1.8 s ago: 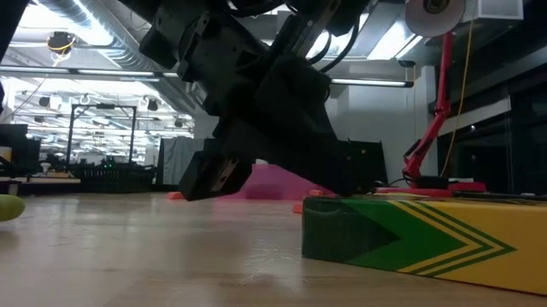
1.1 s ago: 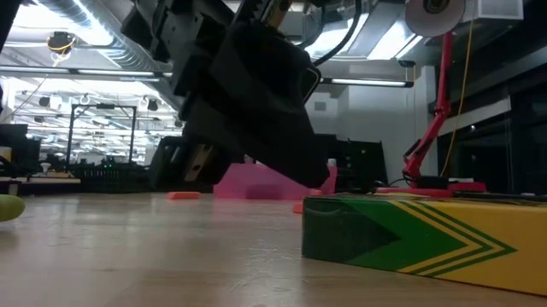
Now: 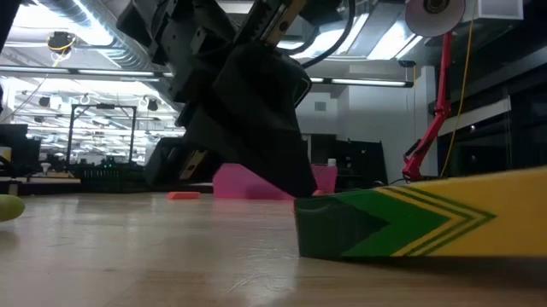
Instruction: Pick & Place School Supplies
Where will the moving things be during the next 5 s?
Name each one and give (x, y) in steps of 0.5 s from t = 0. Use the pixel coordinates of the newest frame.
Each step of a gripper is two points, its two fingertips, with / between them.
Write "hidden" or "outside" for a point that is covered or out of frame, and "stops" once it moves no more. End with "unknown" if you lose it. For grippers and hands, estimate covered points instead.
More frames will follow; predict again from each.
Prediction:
yellow and green crayon box: (430, 217) (334, 152) (334, 152) (334, 152) (334, 152) (334, 152) (334, 152) (334, 152) (336, 152) (344, 153) (352, 153)
robot's left gripper: (299, 205)/(299, 205) (266, 237)/(266, 237) (255, 235)/(255, 235) (249, 115)/(249, 115) outside outside (338, 18)/outside (340, 26)/outside (336, 45)/(366, 17) (339, 57)/(368, 30) (347, 65)/(347, 64)

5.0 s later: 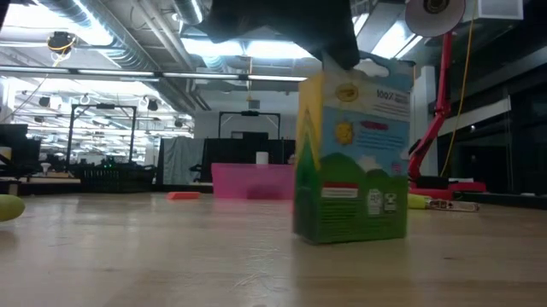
yellow and green crayon box: (352, 153) (336, 88) (298, 98) (283, 125) (280, 153) (298, 160) (294, 165) stops
robot's left gripper: (347, 65)/(347, 64) (313, 38)/(314, 38) (284, 72)/(284, 72) (278, 103)/(278, 103) (280, 133)/(280, 133) (289, 129)/(301, 127) (222, 112)/(234, 111) (188, 137)/(203, 133) (177, 171)/(187, 171) (178, 188)/(186, 189) (178, 199)/(183, 200)

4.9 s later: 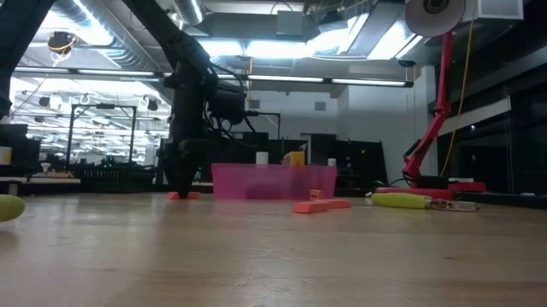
orange eraser: (184, 195) (162, 165) (141, 136) hidden hidden hidden hidden hidden hidden hidden hidden
robot's left gripper: (177, 199)/(183, 200) (184, 179)/(187, 179) (141, 137)/(146, 138) (133, 150)/(140, 151) (151, 149)/(168, 147) (235, 140)/(252, 130) (315, 166)/(335, 153) (310, 174)/(325, 166) (319, 192)/(333, 185) (311, 195)/(322, 190) (309, 196)/(318, 192)

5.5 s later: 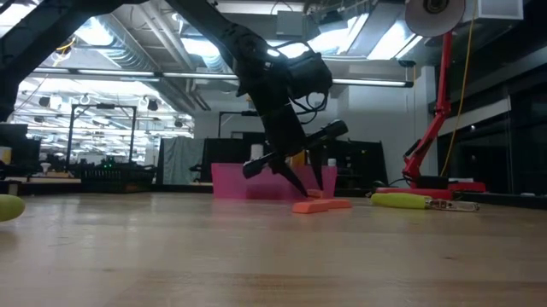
orange eraser: (315, 194) (317, 194) (320, 195) (302, 181) (251, 144) (191, 110) (136, 138) hidden hidden hidden hidden
robot's left gripper: (308, 197)/(321, 192) (312, 196)/(324, 189) (314, 204)/(327, 198) (314, 205)/(321, 201) (323, 169)/(330, 165) (185, 107)/(192, 107) (123, 138)/(130, 138) (133, 149)/(145, 147) (179, 145)/(195, 139) (225, 138)/(237, 127) (271, 174)/(285, 173)

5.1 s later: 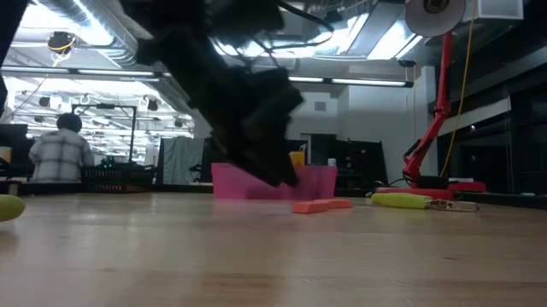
orange eraser: (310, 207) (306, 205) (301, 202) (260, 144) (135, 122) (133, 149) (133, 160) hidden hidden hidden hidden
robot's left gripper: (280, 184)/(295, 184) (308, 197)/(328, 197) (291, 212)/(307, 213) (260, 149)/(263, 149) (135, 124)/(138, 125) (138, 161)/(140, 161) (130, 162)/(143, 161) (206, 149)/(219, 142) (261, 146)/(272, 139) (304, 173)/(318, 175) (315, 188)/(330, 191)

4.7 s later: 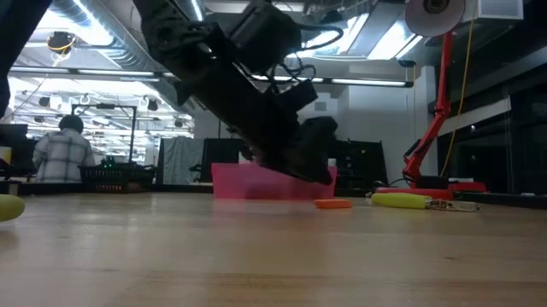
orange eraser: (332, 204) (332, 204) (334, 204) (335, 204) (334, 203) (333, 203) (333, 175) (301, 133) (212, 134) (150, 146) (141, 159)
robot's left gripper: (315, 180)/(330, 183) (313, 190)/(328, 193) (318, 197)/(333, 198) (320, 206)/(335, 208) (321, 207)/(335, 208) (324, 208)/(331, 208) (332, 187)/(340, 185) (305, 131)/(312, 126) (206, 128)/(213, 127) (130, 145)/(138, 145) (136, 160)/(146, 159)

